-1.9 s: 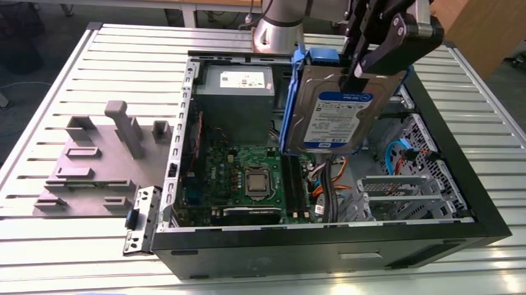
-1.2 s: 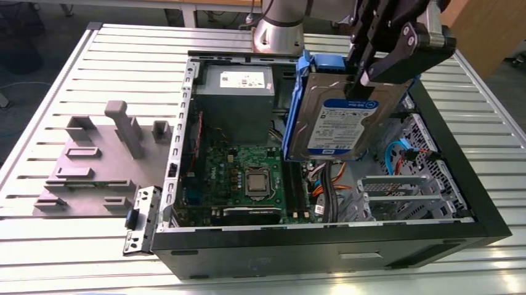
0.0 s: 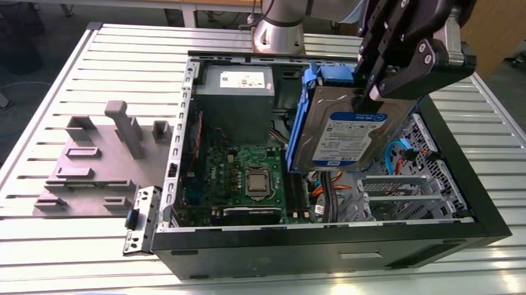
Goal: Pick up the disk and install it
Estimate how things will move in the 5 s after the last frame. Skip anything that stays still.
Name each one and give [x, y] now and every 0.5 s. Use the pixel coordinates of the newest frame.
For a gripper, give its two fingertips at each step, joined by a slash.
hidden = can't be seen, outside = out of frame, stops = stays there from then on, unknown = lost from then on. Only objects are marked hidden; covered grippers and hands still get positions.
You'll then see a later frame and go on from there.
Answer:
hard disk in blue caddy: [353, 123] [354, 125] [355, 126] [356, 126] [357, 126] [366, 126] [378, 127] [391, 127] [403, 128] [411, 132] [418, 134]
gripper: [356, 96]/[362, 114] [358, 99]/[364, 118] [358, 100]/[364, 119] [359, 100]/[365, 119] [359, 100]/[365, 119] [369, 101]/[375, 120] [383, 101]/[390, 120] [398, 102]/[406, 120] [413, 103]/[422, 122] [423, 107]/[433, 125] [428, 111]/[438, 130]

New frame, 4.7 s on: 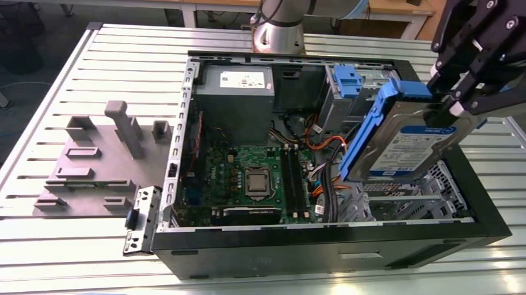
hard disk in blue caddy: [414, 133] [420, 135] [426, 136] [432, 138] [437, 140] [441, 142] [441, 144] [441, 145] stops
gripper: [425, 108]/[435, 127] [430, 111]/[440, 131] [437, 112]/[447, 131] [449, 113]/[460, 132] [456, 116]/[467, 135] [455, 119]/[467, 138] [457, 121]/[469, 140] [456, 123]/[468, 142] [455, 124]/[467, 143] stops

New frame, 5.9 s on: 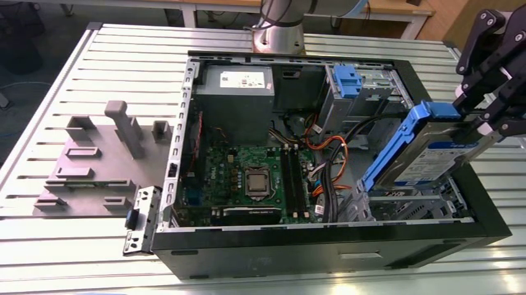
hard disk in blue caddy: [436, 147] [435, 148] [435, 149] [433, 150] [430, 154] [427, 157] [424, 161] [422, 162] [420, 165] [418, 168] [415, 171]
gripper: [451, 125]/[462, 144] [450, 126]/[461, 145] [449, 128]/[460, 146] [448, 129]/[459, 148] [445, 133]/[455, 151] [441, 137]/[451, 156] [437, 142]/[446, 160] [436, 143]/[445, 161] [434, 145]/[443, 163] [430, 150]/[438, 168] [426, 155]/[434, 172]

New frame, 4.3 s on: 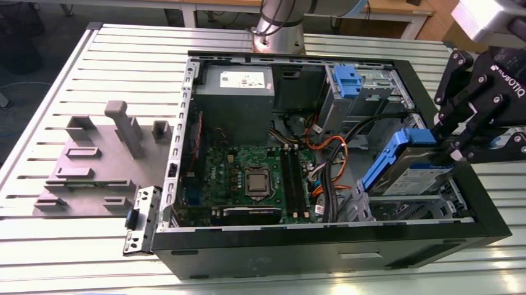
hard disk in blue caddy: [419, 166] [416, 170] [413, 173] [410, 176] [407, 179] [405, 182] [404, 183] [400, 187] [391, 196] stops
gripper: [431, 148]/[440, 166] [427, 153]/[436, 170] [424, 157]/[431, 174] [420, 161]/[427, 178] [416, 165]/[424, 182] [413, 169]/[420, 186] [411, 171]/[418, 187] [411, 171]/[418, 188] [410, 166]/[421, 192] stops

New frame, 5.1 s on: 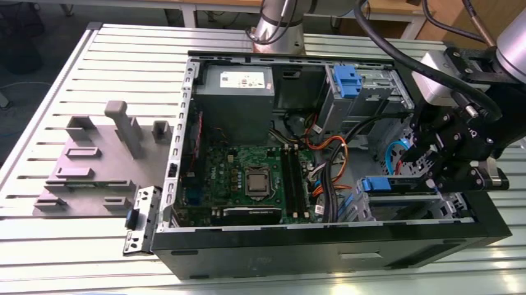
gripper: [409, 167]/[420, 193] [410, 167]/[421, 192] [410, 166]/[421, 192] [412, 165]/[423, 190] [412, 164]/[423, 190] [412, 164]/[423, 190] [414, 162]/[426, 187] [415, 160]/[426, 186] [413, 157]/[424, 182] [410, 152]/[421, 177] [410, 151]/[420, 175]

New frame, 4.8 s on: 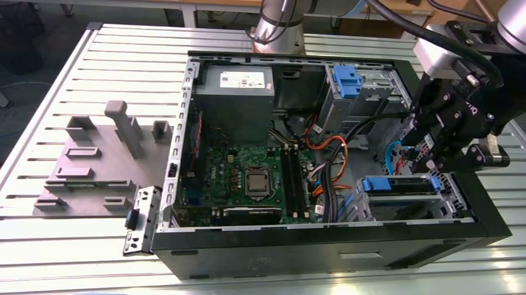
gripper: [409, 151]/[420, 175] [412, 151]/[422, 175] [414, 153]/[425, 177] [413, 155]/[423, 179] [413, 155]/[423, 179] [414, 159]/[421, 176] [416, 165]/[418, 170] stops

